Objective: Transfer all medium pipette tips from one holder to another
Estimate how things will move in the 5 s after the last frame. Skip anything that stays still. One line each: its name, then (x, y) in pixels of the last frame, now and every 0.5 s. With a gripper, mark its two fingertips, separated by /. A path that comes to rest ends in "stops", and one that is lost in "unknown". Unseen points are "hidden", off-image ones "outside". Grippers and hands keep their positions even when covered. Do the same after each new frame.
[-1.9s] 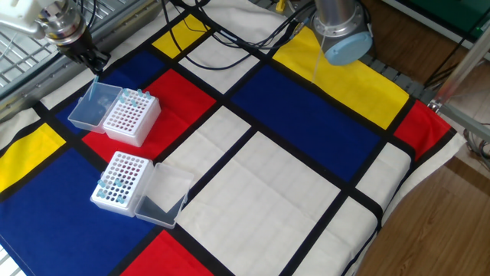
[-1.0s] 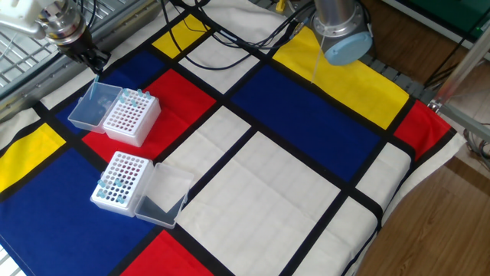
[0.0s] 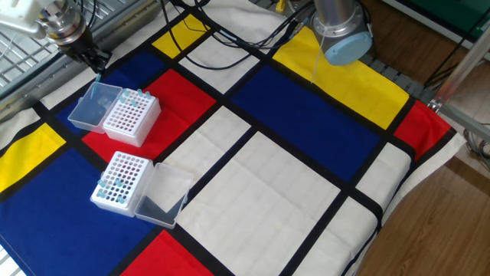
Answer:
black robot gripper: (96, 73)/(103, 72) (96, 73)/(103, 72) (94, 72)/(103, 73) (92, 72)/(103, 73) (88, 75)/(100, 76) (85, 80)/(96, 83) (78, 80)/(88, 84) (73, 80)/(82, 84) (66, 83)/(76, 88) (62, 85)/(67, 88) (59, 89)/(64, 91)

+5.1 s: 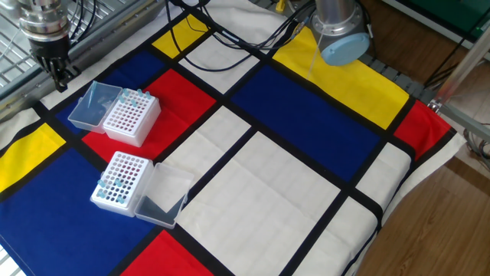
black robot gripper: (59, 90)/(64, 91) (57, 93)/(61, 94) (59, 92)/(64, 94) (71, 84)/(77, 86) (80, 80)/(86, 83) (85, 78)/(91, 83) (87, 77)/(94, 82) stops

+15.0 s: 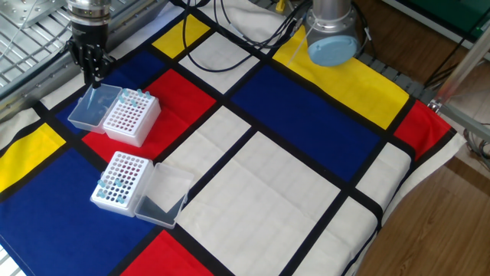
light blue pipette tip: (92, 97) (92, 97) (92, 97) (91, 97) (90, 97) (87, 97) (86, 96) (85, 94) (85, 91) (87, 85) (92, 81)
white tip holder with clear lid: (116, 113) (116, 113) (116, 113) (115, 113) (113, 114) (108, 117) stops
black robot gripper: (88, 84)/(96, 87) (88, 84)/(97, 87) (89, 84)/(97, 88) (89, 85)/(96, 88) (89, 85)/(95, 88) (89, 86)/(93, 88) (88, 84)/(92, 87) (86, 83)/(91, 85) (87, 79)/(91, 81) (89, 73)/(93, 74) (93, 68)/(97, 70)

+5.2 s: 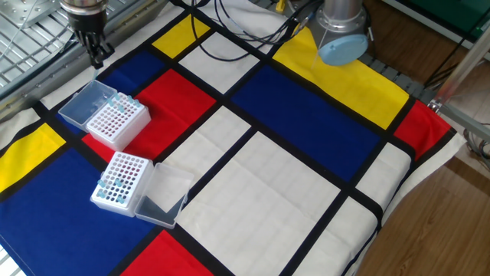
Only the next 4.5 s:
light blue pipette tip: (93, 79) (101, 72) (106, 66) (107, 61) (105, 58) (100, 65) (96, 71) (93, 80) (92, 87) (93, 92)
black robot gripper: (94, 67)/(99, 68) (101, 61)/(106, 62) (106, 56)/(111, 55) (106, 51)/(111, 50) (104, 48)/(109, 47) (100, 55)/(104, 53) (95, 62)/(100, 60) (92, 70)/(97, 68) (92, 77)/(96, 76) (92, 82)/(97, 80)

